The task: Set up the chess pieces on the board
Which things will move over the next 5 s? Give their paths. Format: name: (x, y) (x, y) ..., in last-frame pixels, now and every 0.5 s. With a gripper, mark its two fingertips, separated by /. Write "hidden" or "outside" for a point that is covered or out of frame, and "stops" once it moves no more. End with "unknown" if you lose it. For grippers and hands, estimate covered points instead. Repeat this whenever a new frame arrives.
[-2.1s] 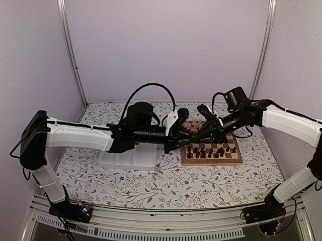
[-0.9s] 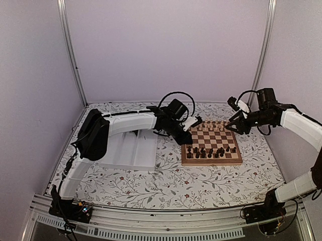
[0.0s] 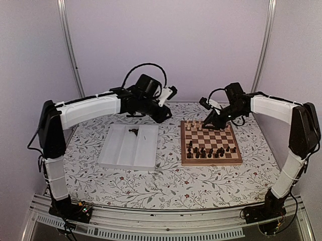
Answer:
dark chess pawn: (191, 144) (191, 144) (192, 142) (199, 138) (207, 143) (208, 147) (208, 150) stops
robot's left gripper: (165, 112)/(170, 116) (140, 107)/(147, 111) (142, 108)/(148, 112) (143, 109)/(149, 113) (144, 110)/(150, 114) (144, 111)/(151, 116) (145, 112)/(151, 117) (141, 112)/(148, 116) (129, 124)/(136, 124) (130, 133)/(136, 132) (132, 133)/(137, 132)
robot's right gripper: (203, 127)/(205, 123) (191, 140)/(193, 136) (191, 143)/(192, 141) (198, 138)/(199, 137) (208, 143)/(208, 142) (209, 146)/(209, 145) (208, 149)/(209, 147) (208, 145)/(209, 142) (212, 130)/(214, 127) (212, 132)/(214, 129) (211, 135)/(213, 132)

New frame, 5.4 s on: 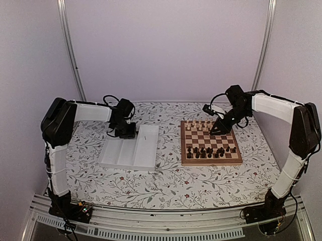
dark chess knight: (136, 133) hidden hidden (149, 135) (166, 140) (174, 136) (182, 132) (189, 128) (192, 127) (194, 129) (192, 135)
robot's left gripper: (129, 137)/(134, 136) (133, 135)/(135, 135) (131, 129)/(133, 130) (148, 136)/(149, 137) (165, 144)/(165, 144) (169, 149)/(170, 149) (163, 135)/(165, 139) (182, 122)/(188, 125) (190, 122)/(193, 122) (196, 122)/(197, 123) (192, 135)/(193, 136)
robot's right gripper: (211, 134)/(212, 131) (211, 135)/(213, 132) (204, 119)/(206, 116) (185, 128)/(186, 125) (172, 146)/(170, 138) (172, 150)/(171, 146) (186, 141)/(186, 137) (191, 132)/(191, 129) (192, 130)/(192, 127) (202, 132)/(207, 120) (224, 121)/(235, 111)

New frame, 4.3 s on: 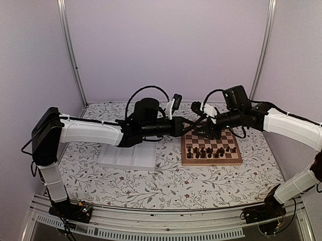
dark chess knight: (195, 127) (193, 133) (191, 139) (191, 141) (191, 141) (193, 139) (213, 130) (227, 148) (229, 151) (228, 154) (228, 155)
robot's left gripper: (194, 125)/(195, 125) (196, 127)/(197, 127) (189, 137)/(193, 139) (183, 116)/(189, 120) (149, 109)/(156, 111) (151, 110)/(157, 113) (151, 113)/(156, 116) (150, 114)/(156, 117) (151, 114)/(156, 117) (151, 115)/(157, 118) (151, 116)/(157, 119)
robot's right gripper: (193, 133)/(196, 124) (223, 121)/(231, 112) (223, 123)/(232, 113) (207, 129)/(212, 121) (191, 138)/(195, 131) (190, 139)/(191, 137) (214, 126)/(215, 124) (229, 146)/(230, 144) (229, 150)/(230, 148) (228, 151)/(229, 149) (227, 152)/(229, 150)

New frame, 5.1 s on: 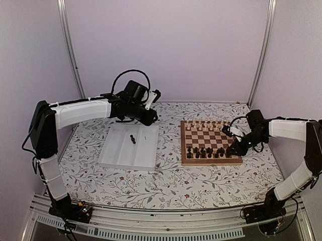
dark chess rook: (133, 141) (133, 141) (133, 141) (133, 141) (133, 141) (147, 135) (160, 129) (169, 126) (170, 126) (191, 122) (229, 138)
dark chess pawn: (132, 137) (132, 137) (132, 137) hidden hidden hidden hidden (166, 130) (167, 130) (167, 131) (166, 133)
robot's left gripper: (151, 116)/(157, 119) (140, 115)/(147, 117) (126, 129)/(132, 129) (130, 139)/(135, 139) (131, 143)/(134, 142) (130, 132)/(132, 132) (160, 128)/(161, 129) (166, 132)/(166, 133) (166, 132)/(166, 133) (166, 134)/(167, 135) (165, 136)/(165, 136)
robot's right gripper: (227, 153)/(229, 150) (228, 142)/(230, 138) (227, 141)/(229, 137) (226, 142)/(228, 138) (226, 142)/(228, 138) (226, 129)/(228, 125) (207, 114)/(208, 109) (176, 123)/(176, 120) (171, 125)/(171, 124) (192, 118)/(192, 117) (236, 137)/(238, 136)

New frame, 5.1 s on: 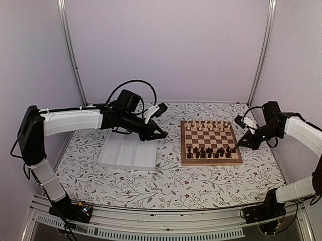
dark chess rook: (237, 146) (237, 152) (236, 154) stops
dark chess pawn: (166, 134) (166, 134) (166, 135) (167, 136) (176, 142) hidden hidden hidden hidden (197, 127) (198, 127)
robot's left gripper: (165, 136)/(165, 136) (164, 136)/(165, 137) (165, 137)/(165, 138) (165, 138)/(166, 138) (174, 143)/(175, 144) (181, 152)/(182, 152) (180, 156)/(181, 156) (180, 156)/(180, 157) (178, 156)/(181, 158) (155, 112)/(169, 123) (187, 113)/(190, 124)
robot's right gripper: (239, 144)/(240, 142) (238, 149)/(239, 147) (237, 153)/(237, 151) (236, 149)/(238, 144) (204, 141)/(204, 131) (184, 157)/(181, 146) (182, 156)/(181, 151) (182, 156)/(181, 151) (184, 154)/(183, 150) (197, 134)/(197, 131) (200, 129)/(199, 127)

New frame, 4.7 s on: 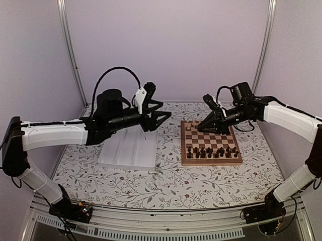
dark chess pawn: (197, 127) (198, 126) (201, 125) (205, 124) (209, 122) (201, 136) (198, 141) (198, 141) (197, 142) (200, 140) (203, 138)
robot's left gripper: (164, 105)/(171, 115) (196, 119)/(197, 127) (198, 126)/(199, 130) (199, 126)/(199, 130) (204, 120)/(205, 122) (202, 135)/(202, 137) (195, 138)/(198, 141) (189, 120)/(195, 127) (158, 107)/(166, 116) stops
robot's right gripper: (199, 130)/(199, 127) (200, 129)/(199, 127) (201, 129)/(200, 127) (201, 129)/(200, 127) (212, 127)/(212, 118) (224, 129)/(230, 119) (223, 128)/(230, 118) (220, 126)/(224, 119) (198, 140)/(200, 135) (197, 143)/(198, 140) (203, 137)/(204, 136)

